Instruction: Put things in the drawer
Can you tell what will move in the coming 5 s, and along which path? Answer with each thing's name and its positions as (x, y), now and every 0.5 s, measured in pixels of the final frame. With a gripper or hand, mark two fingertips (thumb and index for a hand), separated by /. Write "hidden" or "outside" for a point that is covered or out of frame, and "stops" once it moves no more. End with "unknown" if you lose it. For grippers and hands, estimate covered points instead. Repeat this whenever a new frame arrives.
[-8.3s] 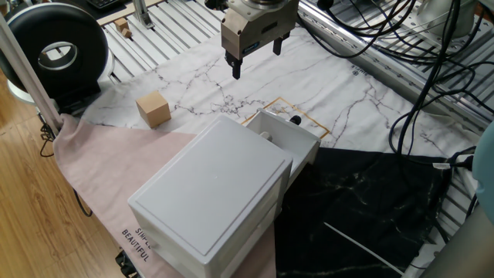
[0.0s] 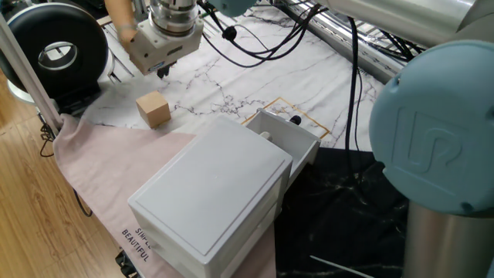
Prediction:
human hand: (137, 45)/(133, 54) outside outside outside outside outside outside outside outside (118, 27)/(112, 28) (122, 38)/(116, 41)
gripper: (162, 74)/(164, 73) (165, 85)/(168, 84) (183, 83)/(185, 81) (193, 89)/(195, 87) (177, 101)/(185, 97) (159, 104)/(167, 100) (157, 113)/(178, 99) (145, 116)/(175, 99) (140, 108)/(169, 91) (140, 102)/(169, 85) (136, 104)/(167, 89)

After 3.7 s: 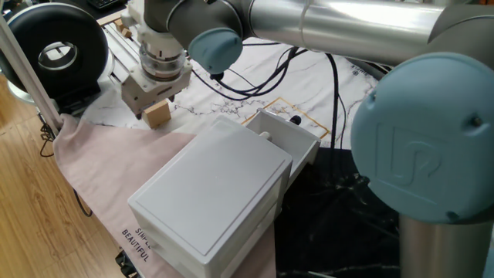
wooden cube: (154, 110) (154, 110) (154, 110) (153, 110) (154, 110) (154, 110) (154, 110) (153, 109) (158, 100) (165, 86) (182, 78)
human hand: outside outside (118, 27)/(112, 28) (123, 45)/(117, 48) (123, 60)/(117, 66) (123, 61)/(117, 67) outside outside outside outside outside
gripper: (140, 115)/(170, 99) (141, 105)/(170, 87) (140, 102)/(169, 85) (137, 105)/(168, 90) (144, 110)/(170, 96) (144, 110)/(167, 99) (152, 105)/(155, 104) (150, 104)/(153, 103) (153, 97)/(156, 96) (158, 83)/(161, 82) (183, 69)/(186, 68)

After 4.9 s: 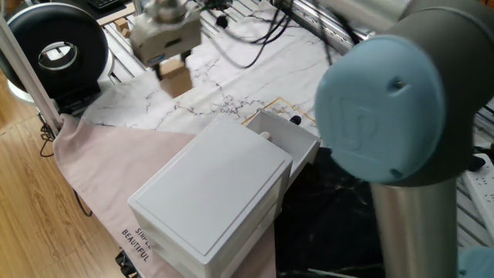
wooden cube: (175, 78) (210, 77) (234, 88) (256, 111) (269, 131) (287, 149) (290, 152) stops
gripper: (173, 72)/(176, 71) (206, 67)/(208, 66) (238, 83)/(241, 82) (260, 104)/(262, 103) (273, 118)/(278, 114) (274, 123)/(280, 118) (256, 96)/(261, 91) (256, 80)/(258, 78) (262, 79)/(264, 77) (253, 70)/(254, 68) (275, 85)/(276, 83)

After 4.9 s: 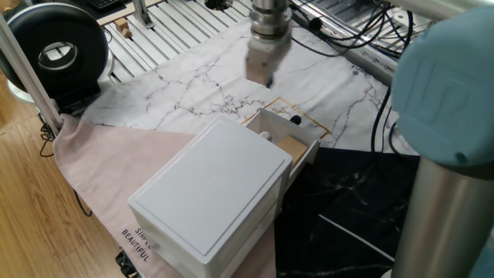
gripper: (275, 85)/(276, 83) (289, 102)/(290, 100) (299, 110)/(300, 108) (281, 97)/(283, 96) (277, 94)/(278, 92) (281, 97)/(283, 95) (282, 95)/(283, 93) (281, 97)/(283, 95) (297, 102)/(298, 100) (307, 104)/(309, 102) (304, 115)/(306, 114)

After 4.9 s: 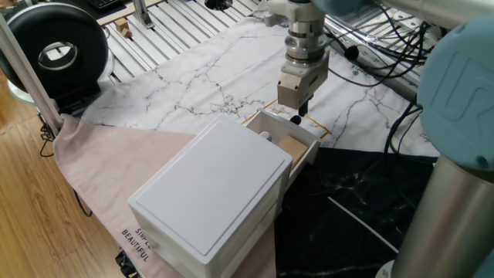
wooden cube: (290, 152) (290, 152) (290, 152) (290, 152) (290, 152) (289, 153) (288, 154) (285, 155) (282, 155) (280, 156) (279, 157)
white drawer with black knob: (279, 148) (279, 148) (279, 148) (279, 148) (279, 148) (278, 149) (276, 151) (273, 152) (270, 153) (267, 153) (266, 155)
gripper: (304, 113)/(306, 112) (305, 121)/(306, 120) (302, 120)/(303, 118) (299, 121)/(300, 120) (299, 124)/(301, 123) (298, 126)/(299, 126) (296, 127)/(298, 126) (294, 127)/(295, 127) (291, 128)/(293, 128) (289, 129)/(290, 129) (287, 130)/(289, 130)

